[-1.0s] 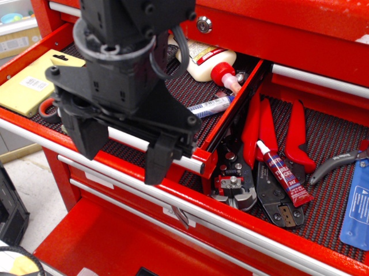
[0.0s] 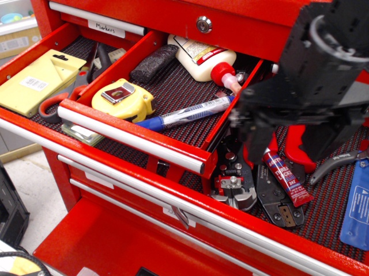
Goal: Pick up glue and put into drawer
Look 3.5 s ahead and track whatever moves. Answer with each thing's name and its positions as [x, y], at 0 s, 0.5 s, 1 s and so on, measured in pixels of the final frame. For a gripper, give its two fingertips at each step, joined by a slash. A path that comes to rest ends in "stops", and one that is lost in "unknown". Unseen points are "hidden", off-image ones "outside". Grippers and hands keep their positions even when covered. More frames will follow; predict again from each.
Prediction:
red threadlocker glue tube: [285, 175] [285, 175] [285, 175] [285, 175] [288, 171] [282, 155] [255, 96] [211, 48]
wide red tool drawer: [193, 148] [193, 148] [193, 148] [194, 148] [196, 144] [201, 136] stops
black robot gripper: [254, 161]/[315, 160] [284, 157]/[336, 147] [293, 173]/[338, 160] [285, 195]/[327, 176] [276, 206]/[315, 182] [283, 180]/[295, 174] [253, 119]/[268, 117] [204, 71]/[220, 72]

